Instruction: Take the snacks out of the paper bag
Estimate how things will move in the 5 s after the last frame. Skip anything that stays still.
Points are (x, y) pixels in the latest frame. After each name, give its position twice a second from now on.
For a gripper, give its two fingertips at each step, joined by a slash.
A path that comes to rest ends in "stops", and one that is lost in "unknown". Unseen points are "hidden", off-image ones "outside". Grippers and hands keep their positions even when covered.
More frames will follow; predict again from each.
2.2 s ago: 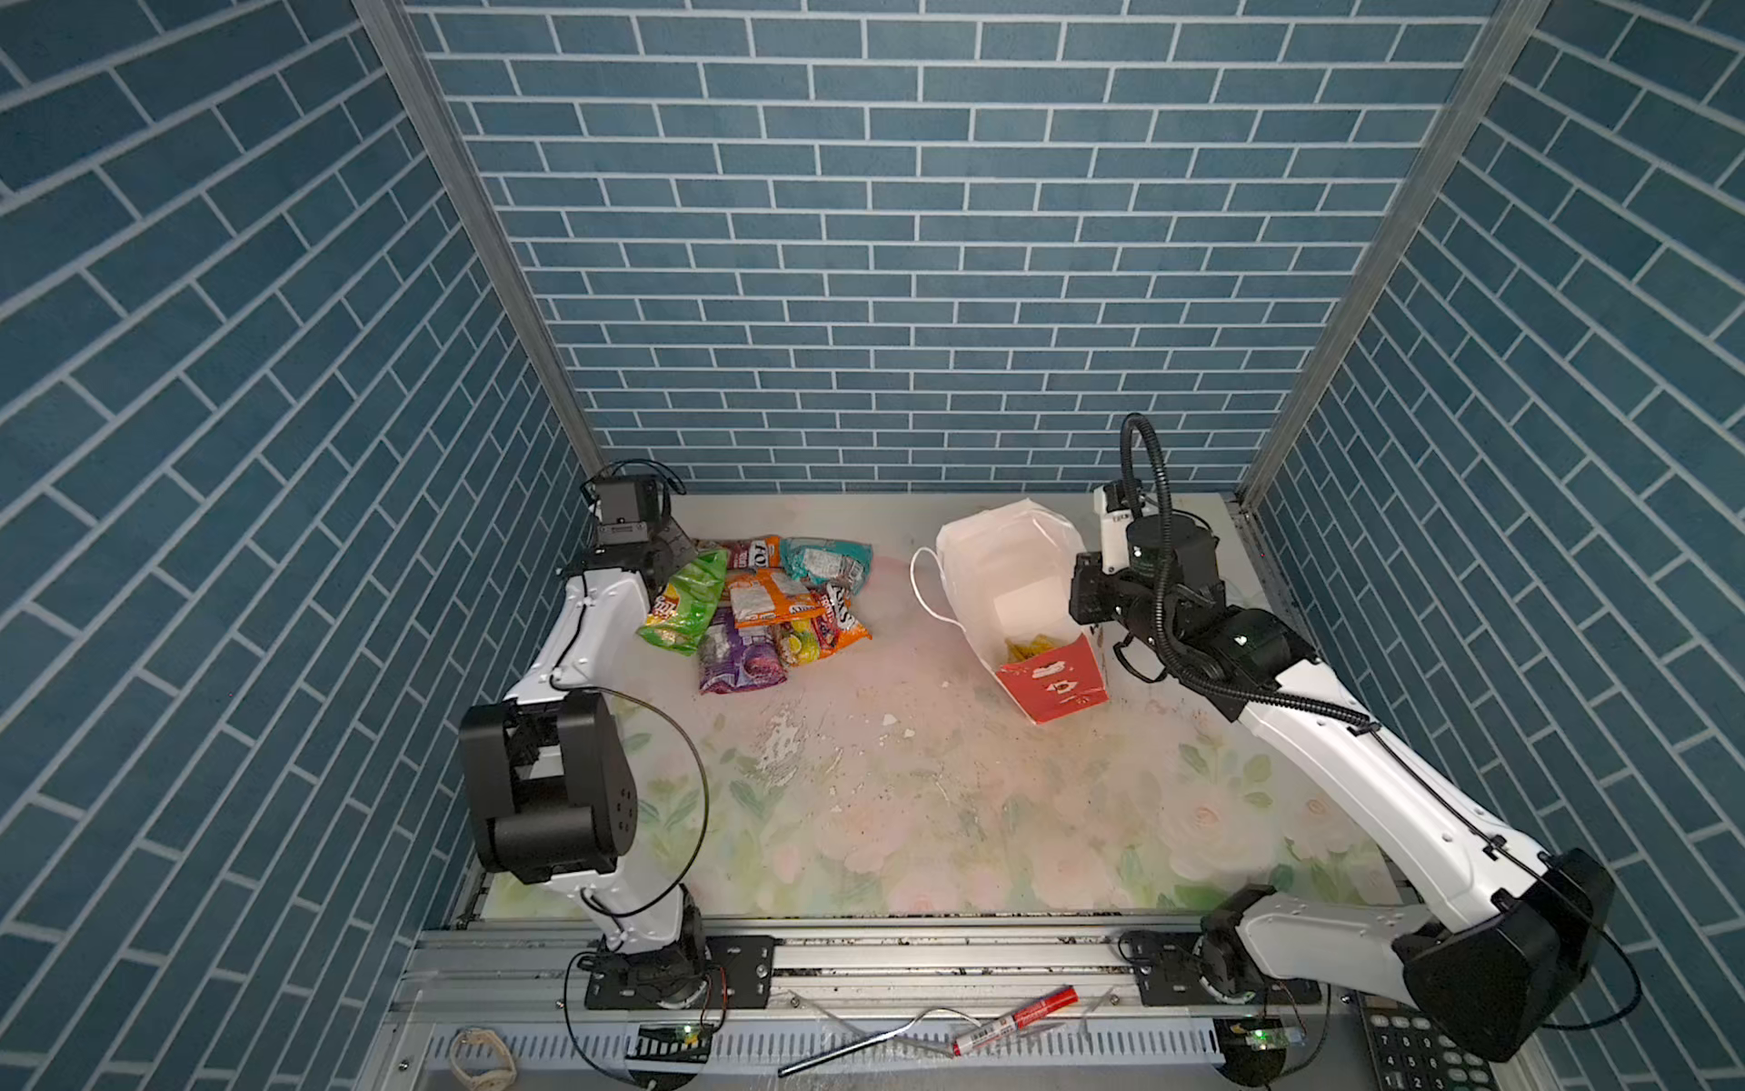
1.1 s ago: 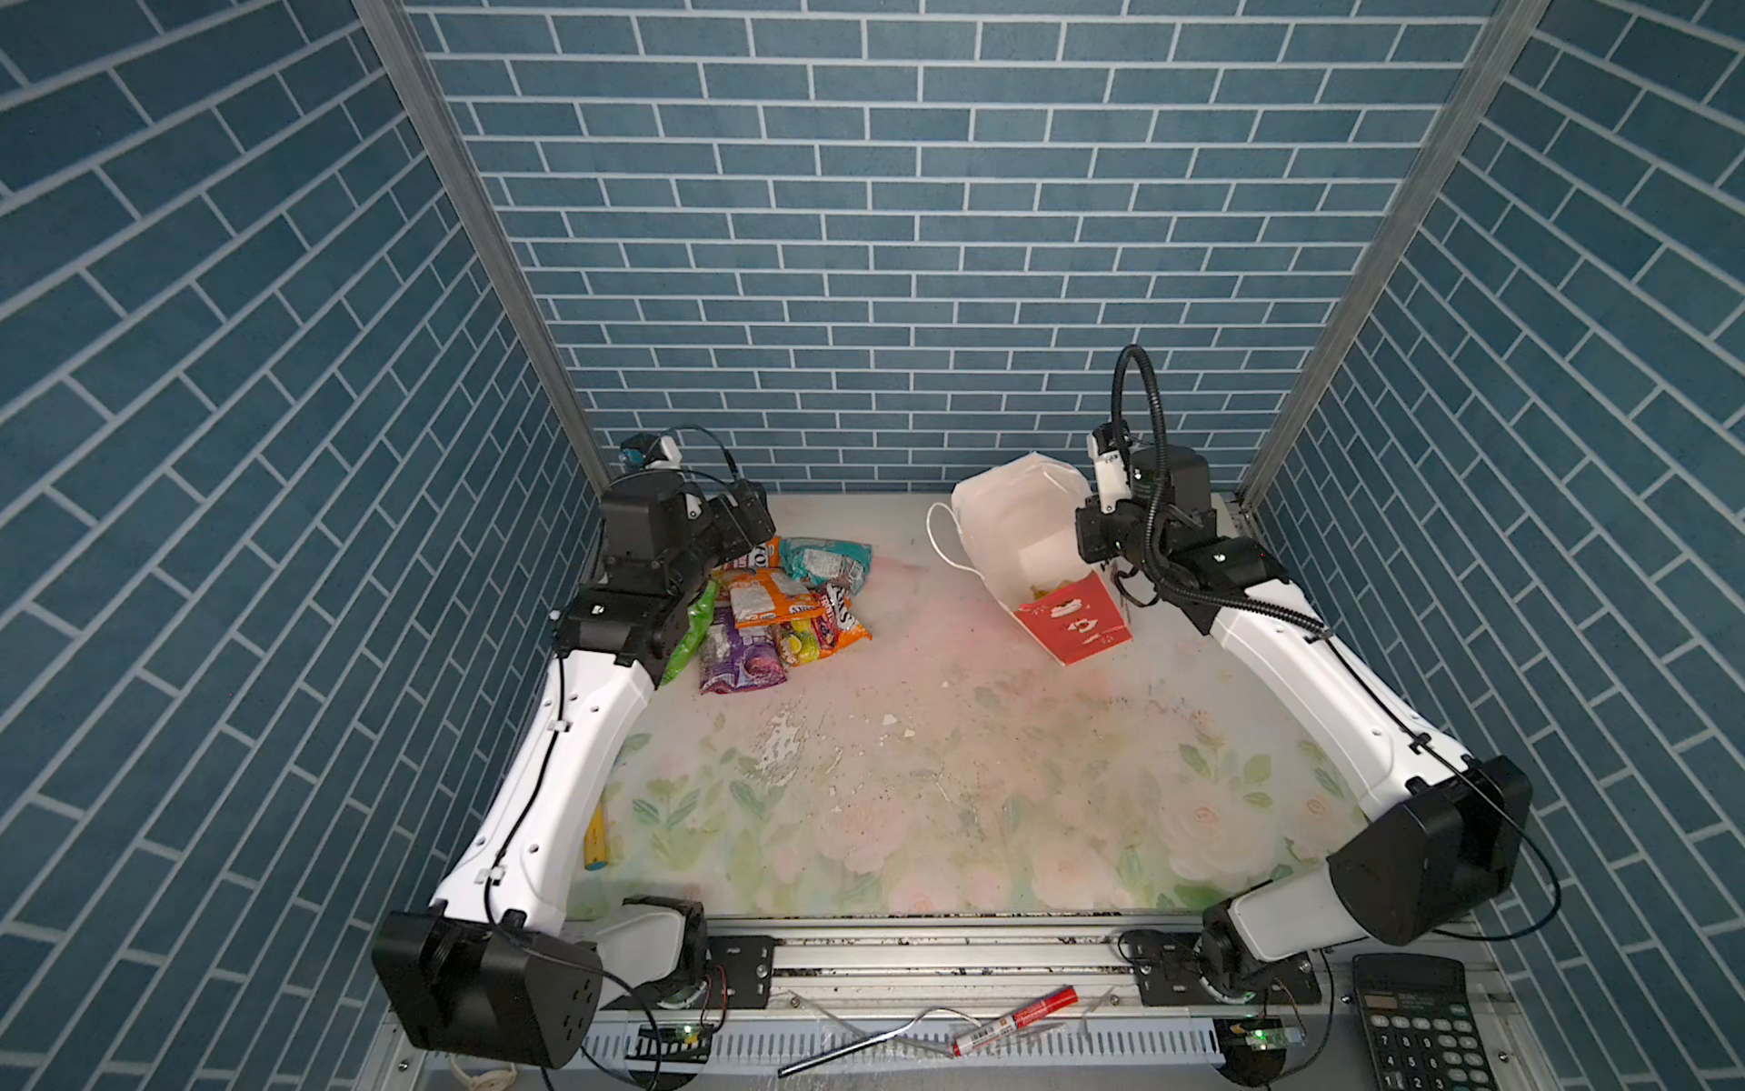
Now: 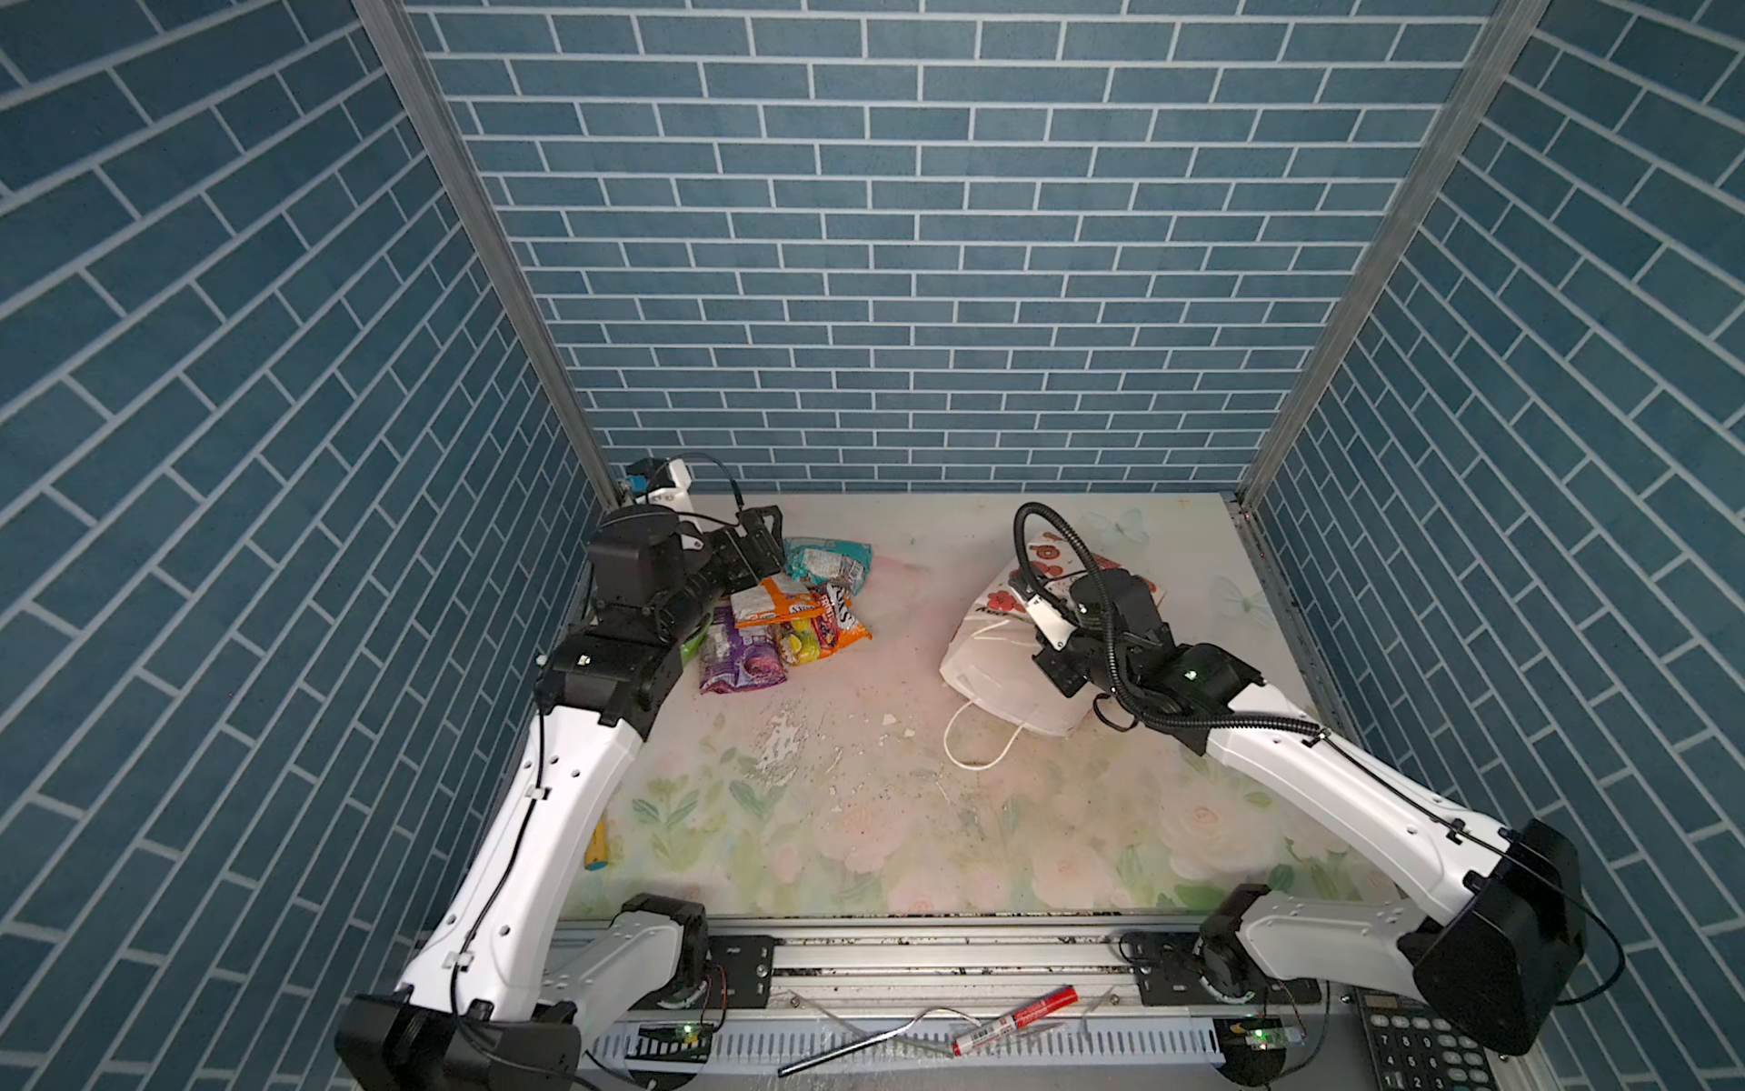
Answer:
robot's left gripper: (716, 536)/(779, 513) (776, 602)/(837, 601) (829, 641)/(888, 658) (823, 639)/(889, 657) (822, 638)/(889, 655) (808, 639)/(878, 654) (797, 640)/(868, 652) (799, 641)/(869, 653) (848, 638)/(902, 654) (903, 671)/(951, 700) (924, 667)/(972, 697)
robot's right gripper: (1038, 630)/(1047, 621) (1044, 617)/(1047, 615) (1040, 614)/(1040, 614) (1020, 634)/(1067, 607) (1001, 680)/(1041, 649) (1008, 689)/(1040, 654) (1037, 679)/(1050, 656) (1045, 652)/(1046, 651) (1033, 636)/(1034, 635) (1015, 622)/(1016, 621) (1005, 625)/(1006, 625)

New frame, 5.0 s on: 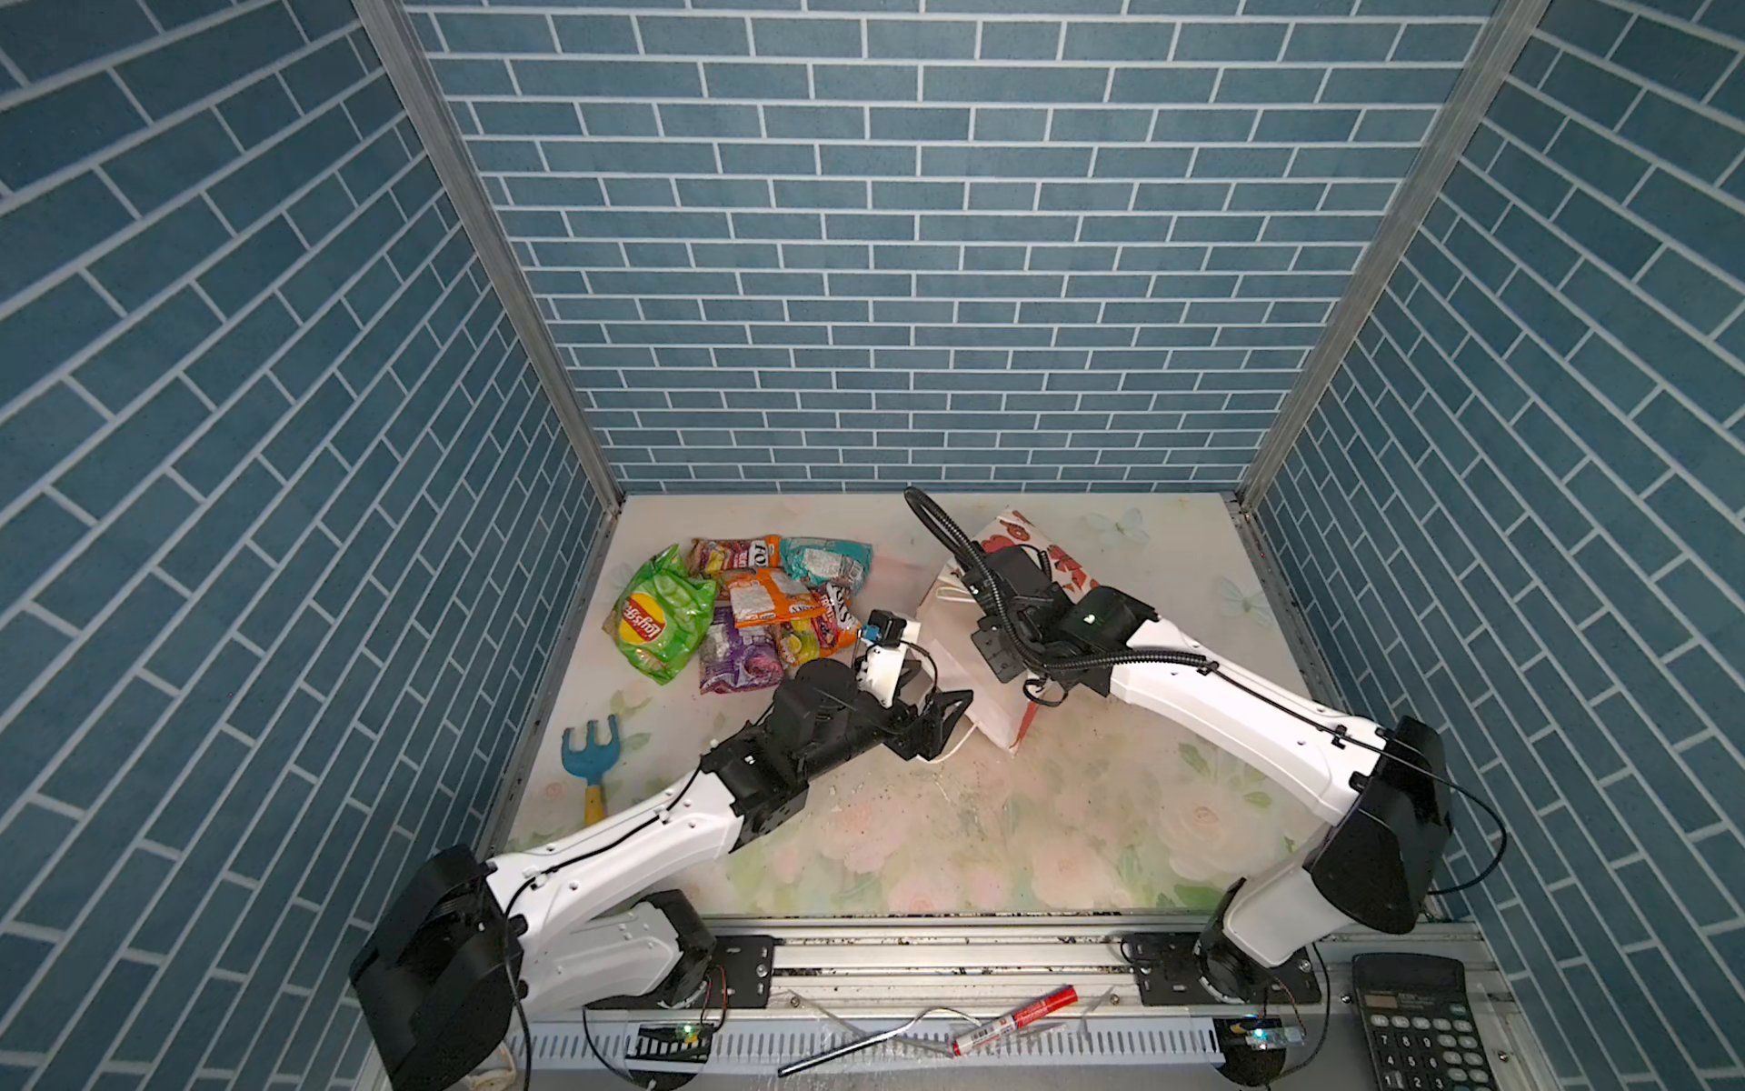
robot's left gripper: (924, 667)/(972, 697) (932, 665)/(979, 689) (933, 666)/(979, 678) (943, 654)/(988, 656) (962, 640)/(1005, 640) (961, 636)/(1002, 634) (966, 625)/(1008, 619) (974, 621)/(1016, 612) (998, 626)/(1027, 622) (985, 643)/(1013, 646) (1002, 652)/(1027, 665)

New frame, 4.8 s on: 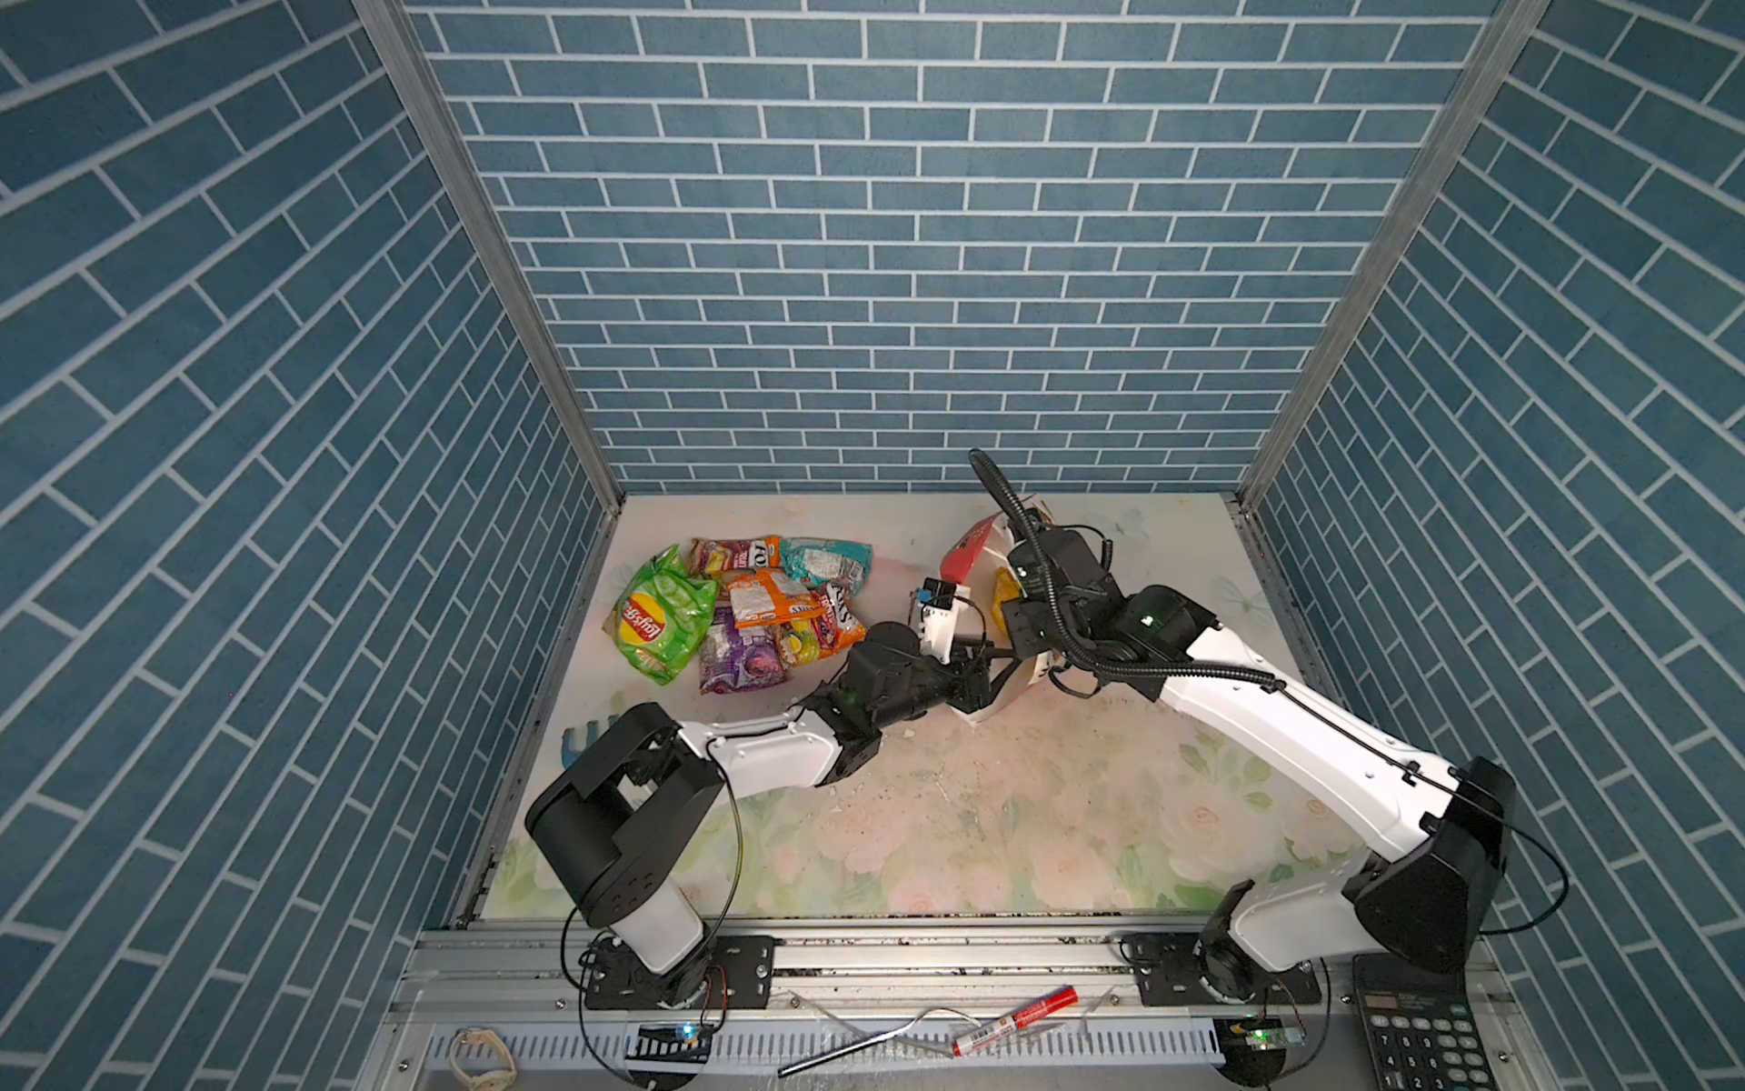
red and white paper bag: (1003, 603) (1001, 600) (998, 600) (991, 591) (983, 583) (973, 572) (964, 568) (952, 570) (946, 572) (953, 572) (972, 570)
yellow snack packet: (1014, 597) (1012, 595) (1009, 590) (1004, 587) (997, 584) hidden hidden hidden hidden (977, 559) (982, 557)
robot's left gripper: (995, 647)/(1022, 657) (1011, 669)/(1039, 686) (997, 644)/(1031, 650) (1005, 627)/(1038, 625) (989, 633)/(1040, 622) (984, 628)/(1037, 612) (992, 612)/(1033, 587) (1007, 597)/(1010, 595) (999, 588)/(999, 588) stops
robot's right gripper: (1027, 600)/(1028, 599) (1028, 599)/(1030, 599) (1026, 604)/(1027, 603) (1021, 599)/(1023, 599) (1012, 599)/(1013, 599) (1003, 599)/(1005, 599) (992, 603)/(993, 602) (985, 601)/(986, 600) (992, 606)/(993, 605) (998, 601)/(999, 601) (1021, 600)/(1023, 599)

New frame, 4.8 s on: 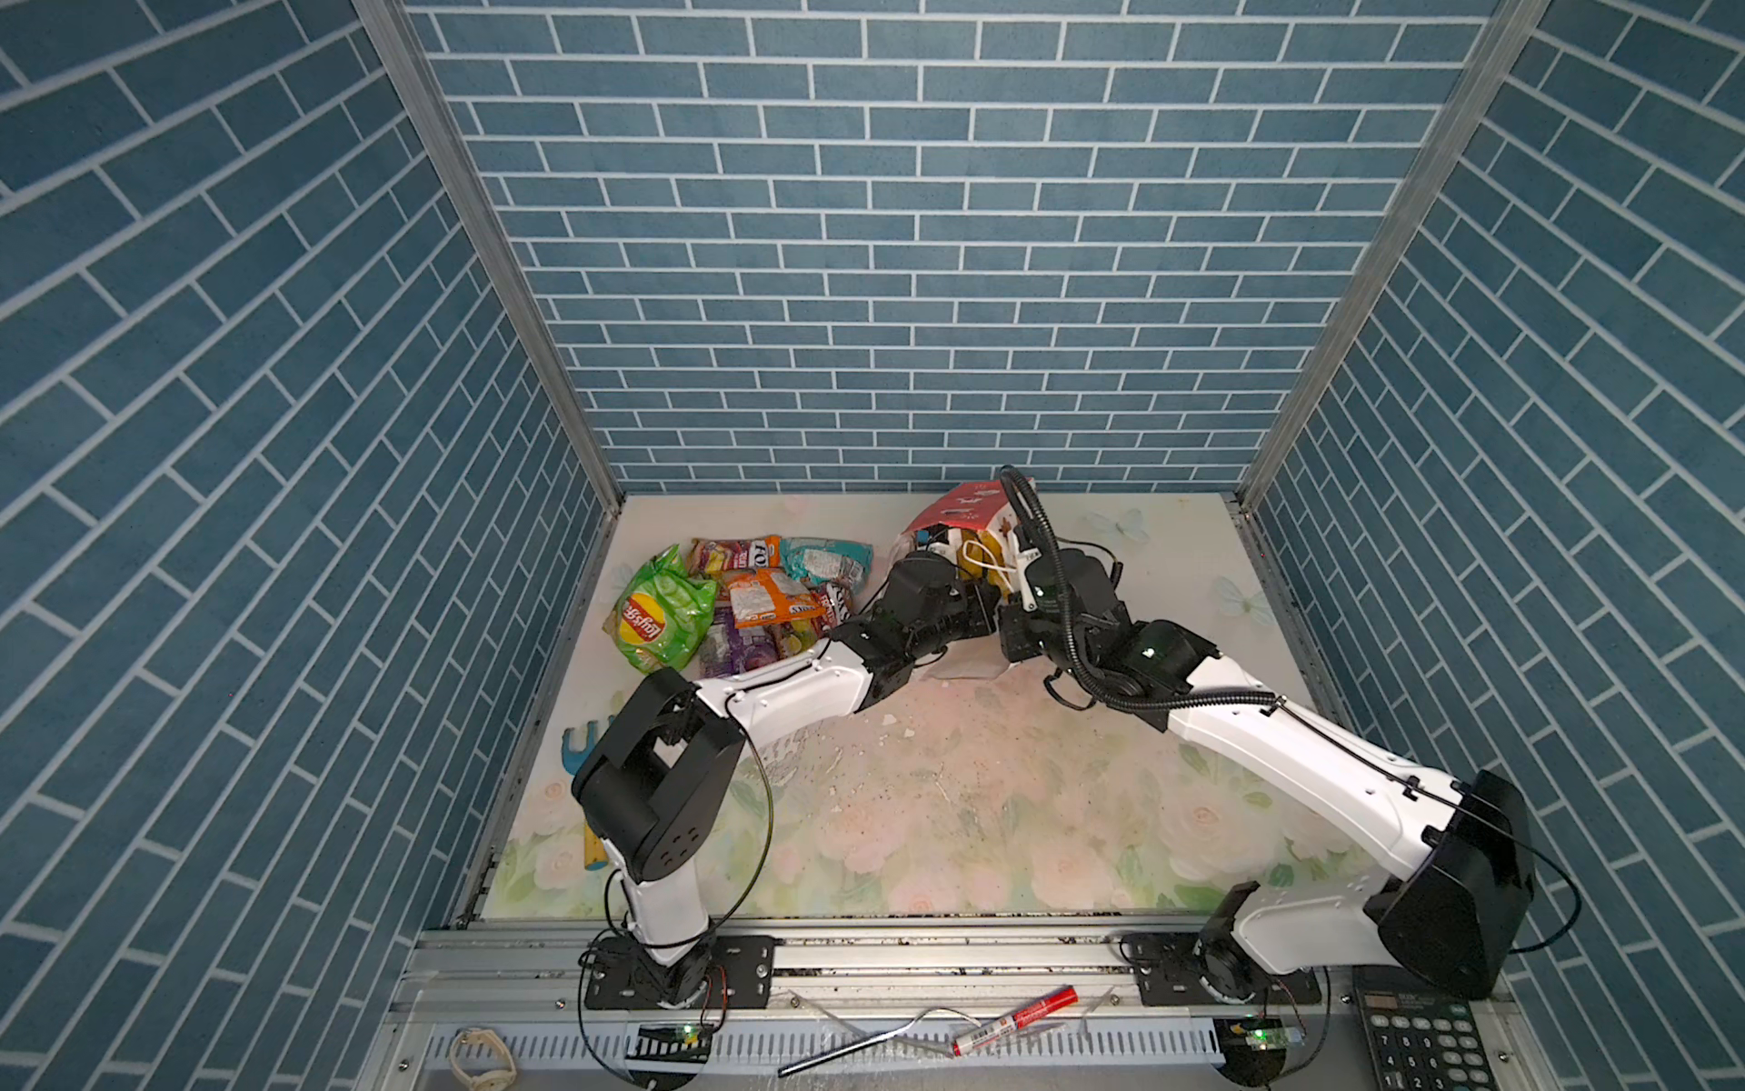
red and white paper bag: (968, 570) (979, 570) (989, 570) (999, 570) (1003, 567) (1020, 567) (1025, 567) (1039, 567) (1052, 551) (1063, 526) (1066, 529)
yellow snack packet: (982, 559) (983, 553) (985, 547) (988, 542) (992, 540) (1006, 537) (1009, 535) (984, 515) (889, 483) (753, 515) (747, 554)
robot's left gripper: (996, 591)/(998, 591) (990, 588)/(991, 588) (993, 585)/(994, 585) (992, 573)/(993, 573) (996, 573)/(997, 573) (1011, 571)/(1012, 571) (1013, 569)/(1014, 568) (993, 552)/(994, 552) (904, 518)/(905, 518) (779, 540)/(780, 539) (769, 579)/(770, 578)
robot's right gripper: (1010, 599)/(1012, 598) (1029, 595)/(1030, 595) (1043, 595)/(1044, 595) (1050, 594)/(1052, 593) (1062, 577)/(1064, 577) (1077, 572)/(1078, 572) (1083, 565)/(1085, 566) (1097, 559)/(1098, 559) (1109, 556)/(1111, 556) (1115, 555)/(1117, 555) (1122, 550)/(1123, 550)

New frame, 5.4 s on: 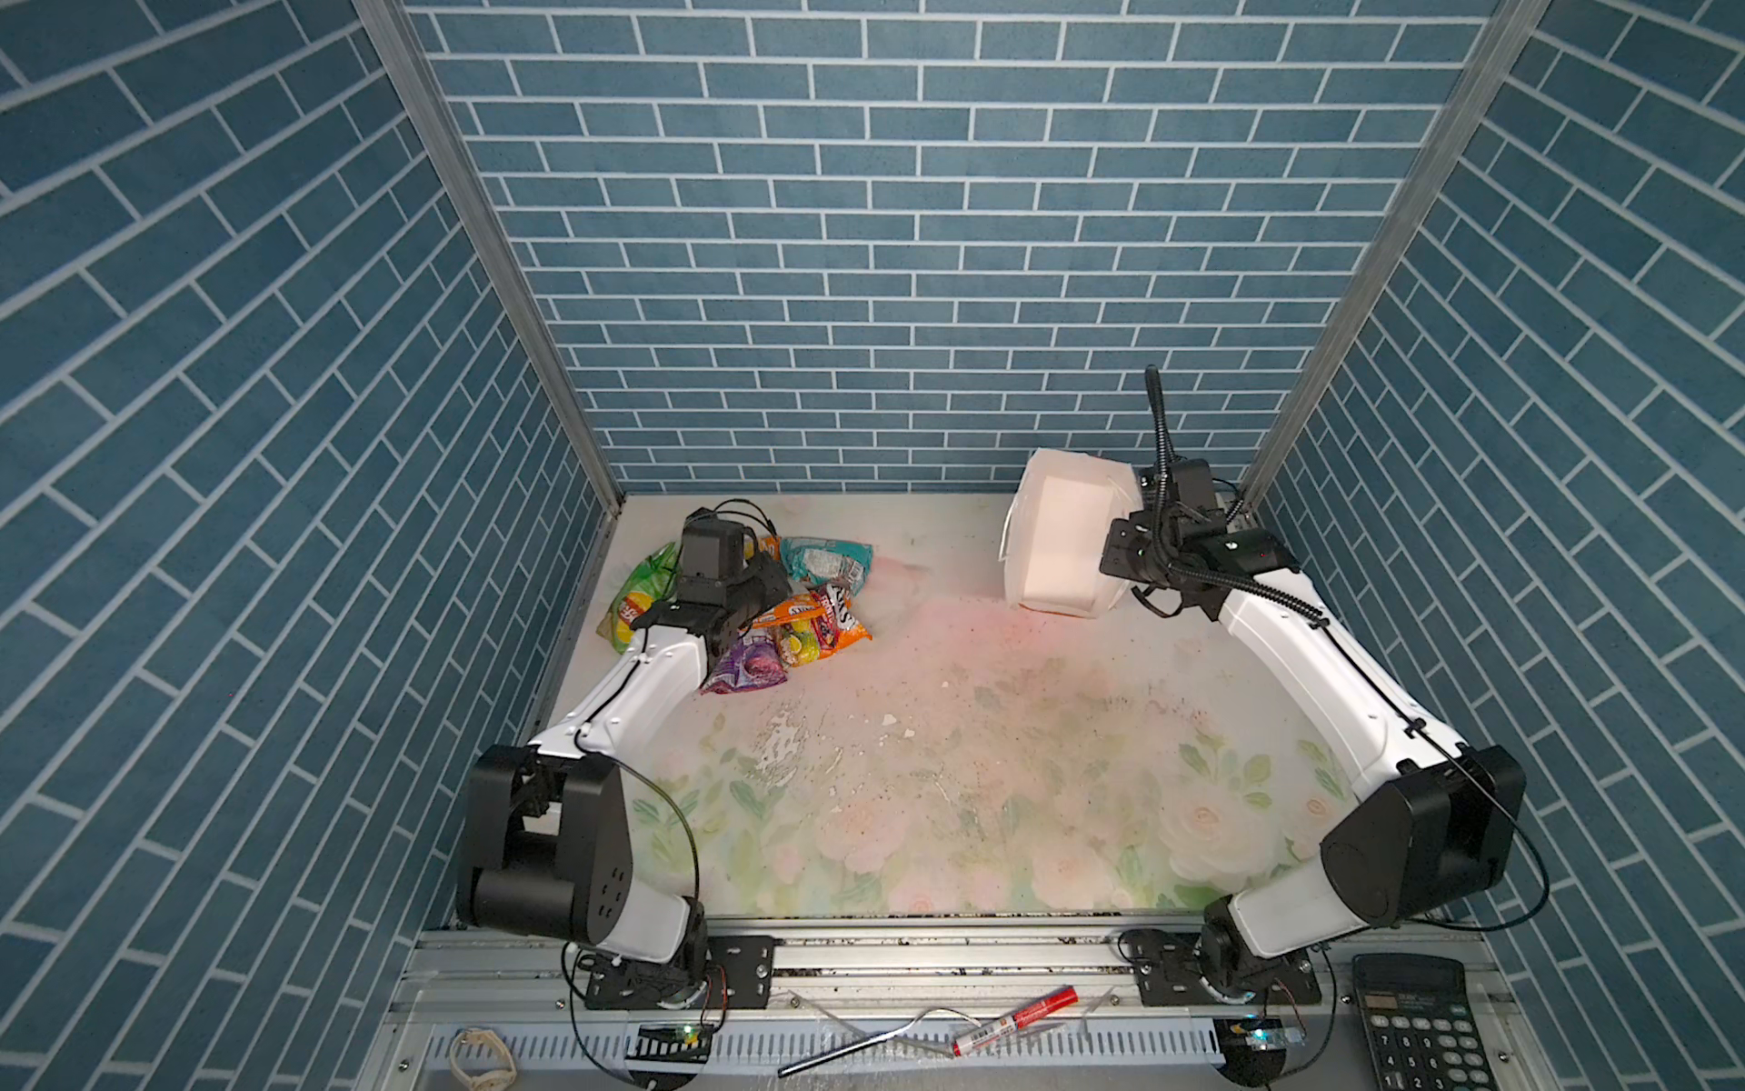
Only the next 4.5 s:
red and white paper bag: (1069, 532) (1053, 539) (1031, 545) (1006, 559) stops
robot's left gripper: (761, 583)/(784, 568) (747, 555)/(794, 529) (752, 551)/(805, 525) (752, 553)/(808, 526) (737, 556)/(800, 535) (697, 600)/(768, 589) (687, 621)/(757, 619) (666, 631)/(738, 626) (669, 660)/(739, 656) (675, 630)/(743, 627)
robot's right gripper: (1124, 549)/(1126, 549) (1115, 544)/(1116, 545) (1080, 542)/(1082, 542) (1047, 553)/(1079, 563) (1087, 533)/(1141, 543) (1151, 594)/(1217, 604) (1213, 653)/(1280, 677) (1213, 650)/(1276, 673) (1198, 644)/(1260, 664) (1174, 644)/(1239, 659)

